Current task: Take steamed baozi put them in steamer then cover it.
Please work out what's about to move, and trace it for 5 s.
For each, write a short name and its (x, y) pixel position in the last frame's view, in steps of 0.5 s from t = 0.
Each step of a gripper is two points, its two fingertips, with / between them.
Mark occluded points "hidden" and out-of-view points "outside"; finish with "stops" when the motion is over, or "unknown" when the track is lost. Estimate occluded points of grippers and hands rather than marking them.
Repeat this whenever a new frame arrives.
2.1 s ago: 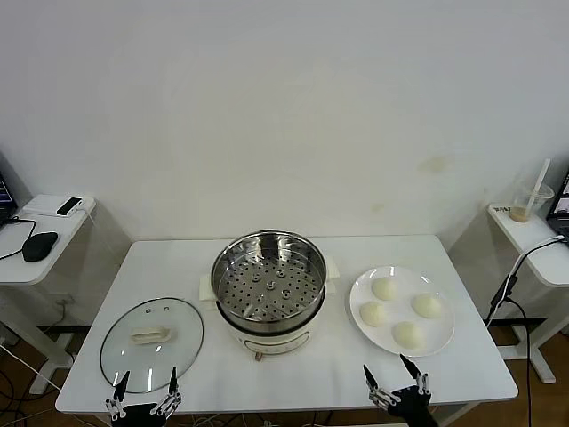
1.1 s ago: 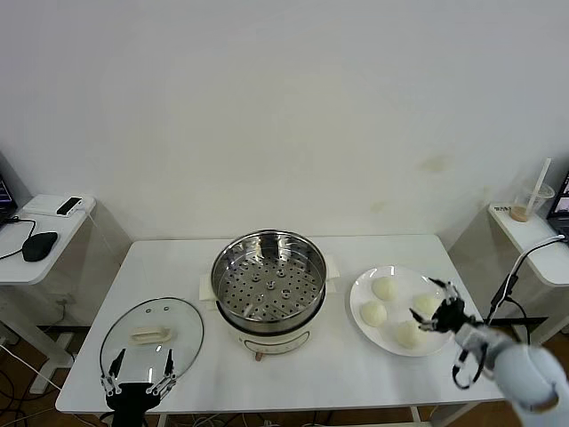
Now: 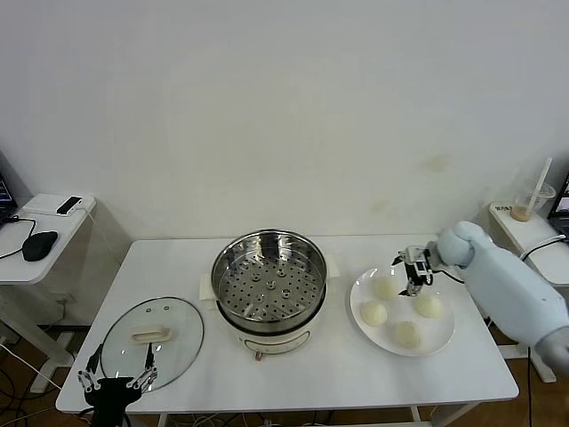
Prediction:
white baozi: (385, 288) (385, 288) (385, 287) (388, 279) (374, 240) (330, 235) (279, 242) (269, 253) (268, 258) stops
robot's left gripper: (106, 345)/(152, 344) (101, 346)/(148, 344) (100, 345)/(147, 343) (101, 345)/(148, 343) (107, 341)/(154, 340) (100, 341)/(147, 340) (96, 342)/(144, 340) (97, 341)/(144, 339) (97, 339)/(145, 337) (97, 338)/(145, 336) (97, 330)/(146, 330)
robot's right gripper: (391, 269)/(396, 297) (383, 274)/(389, 298) (385, 277)/(389, 294) (389, 265)/(394, 281) (366, 217)/(371, 235) (295, 198)/(304, 218) (262, 234)/(277, 249) (264, 249)/(281, 259) (260, 251)/(279, 261) (260, 234)/(286, 254) (322, 213)/(342, 242)

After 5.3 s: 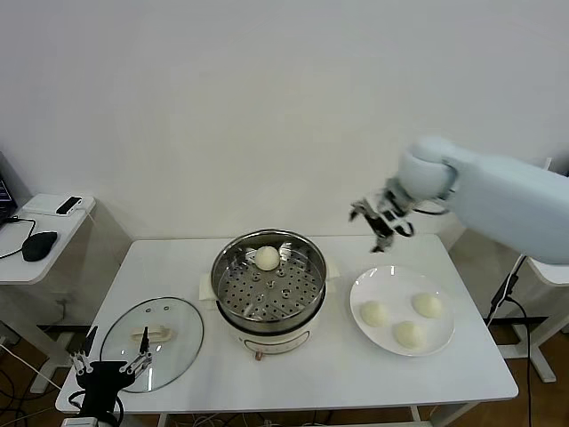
white baozi: (373, 313) (373, 313) (373, 313) (374, 312) (375, 309) (381, 292) (360, 239) (292, 241) (252, 267) (239, 281) (236, 286)
robot's left gripper: (100, 327)/(148, 328) (95, 330)/(143, 330) (95, 331)/(142, 332) (93, 333)/(140, 333) (91, 332)/(139, 332) (95, 330)/(143, 331) (97, 326)/(145, 327) (92, 326)/(141, 327) (90, 324)/(139, 324) stops
robot's right gripper: (370, 235)/(385, 267) (392, 278)/(404, 310) (380, 294)/(391, 324) (371, 297)/(380, 325) (372, 302)/(378, 322) (382, 274)/(388, 294) (349, 217)/(355, 239) (277, 233)/(282, 256) (249, 262)/(252, 284) (240, 268)/(243, 292) (260, 242)/(269, 273)

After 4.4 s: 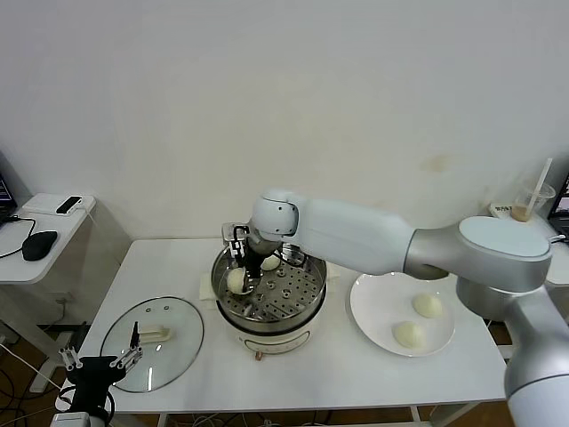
white baozi: (408, 334) (408, 334) (408, 334) (408, 334) (408, 334) (409, 333) (410, 329) (412, 326) (410, 304) (387, 254) (329, 232)
robot's left gripper: (90, 322)/(138, 323) (90, 322)/(139, 322) (94, 320)/(143, 321) (100, 321)/(148, 324) (103, 324)/(151, 327) (100, 326)/(148, 328) (99, 325)/(147, 328) (99, 325)/(147, 327) (100, 322)/(148, 324) (98, 321)/(147, 324) (91, 324)/(141, 326)
robot's right gripper: (241, 269)/(243, 291) (251, 248)/(258, 279) (320, 231)/(335, 262) (390, 268)/(405, 300) (412, 310)/(426, 342) (413, 318)/(426, 349) (407, 320)/(417, 347) (410, 322)/(417, 343) (413, 291)/(420, 312) (387, 231)/(393, 252) (316, 217)/(326, 238)

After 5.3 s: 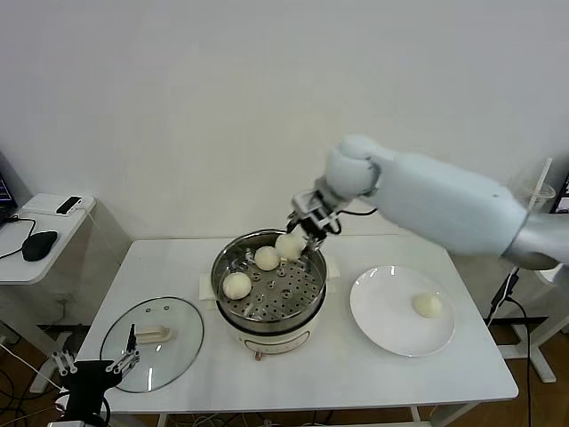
white baozi: (290, 246) (283, 268) (276, 290) (270, 308) stops
white baozi: (428, 305) (428, 305) (428, 305) (428, 305) (428, 305) (428, 305) (428, 305) (428, 305) (428, 305) (415, 284) (402, 262)
robot's left gripper: (85, 324)/(135, 325) (79, 323)/(131, 322) (76, 323)/(128, 322) (77, 322)/(129, 322) (81, 320)/(132, 321) (86, 322)/(134, 321) (88, 329)/(133, 327) (80, 331)/(125, 329) (75, 331)/(121, 328) (75, 330)/(121, 327) (73, 327)/(120, 324)
robot's right gripper: (284, 241)/(297, 260) (263, 281)/(281, 296) (263, 300)/(284, 312) (260, 281)/(291, 300) (302, 239)/(327, 266) (396, 248)/(410, 280) (445, 279)/(454, 312) (444, 288)/(452, 319) (429, 289)/(435, 318) (424, 294)/(428, 315) (424, 275)/(428, 296)

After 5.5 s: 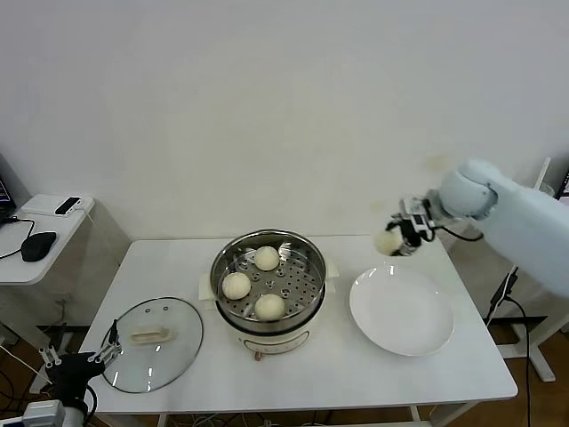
white baozi: (389, 241) (351, 252) (313, 264) (290, 273) stops
robot's left gripper: (70, 323)/(117, 320) (67, 323)/(115, 319) (62, 322)/(111, 318) (61, 323)/(110, 319) (60, 323)/(109, 319) (65, 319)/(113, 315) (76, 314)/(123, 312) (82, 323)/(127, 328) (95, 318)/(123, 338) (126, 326)/(137, 349) (136, 321)/(141, 344)
robot's right gripper: (382, 230)/(387, 253) (313, 225)/(317, 250) (289, 251)/(293, 274) (292, 263)/(295, 286) (290, 258)/(294, 287) (292, 241)/(293, 274) (300, 223)/(287, 257) (364, 226)/(333, 247) (435, 279)/(399, 285) (457, 313)/(419, 314) (461, 326)/(423, 325)

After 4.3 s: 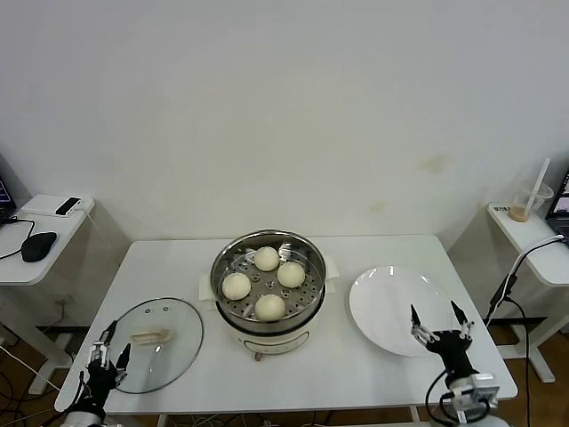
glass lid with cream handle: (152, 345) (152, 345) (152, 345) (152, 345) (150, 345) (144, 344) (130, 337) (111, 317) (138, 289) (175, 271) (227, 267)
robot's left gripper: (116, 322)/(131, 344) (133, 325)/(140, 348) (138, 315)/(143, 337) (138, 304)/(144, 326) (139, 307)/(144, 323) (140, 315)/(141, 318) (128, 308)/(129, 310) (92, 284)/(93, 287) (105, 250)/(107, 252) (164, 234)/(165, 236) (219, 231)/(220, 234)
robot's right gripper: (452, 302)/(415, 304) (461, 322)/(423, 322) (459, 330)/(420, 329) (458, 334)/(419, 333) (456, 334)/(417, 334) (454, 332)/(415, 333) (450, 328)/(410, 331) (443, 326)/(404, 330) (436, 328)/(398, 334) (425, 330)/(388, 338) (420, 335)/(385, 344)

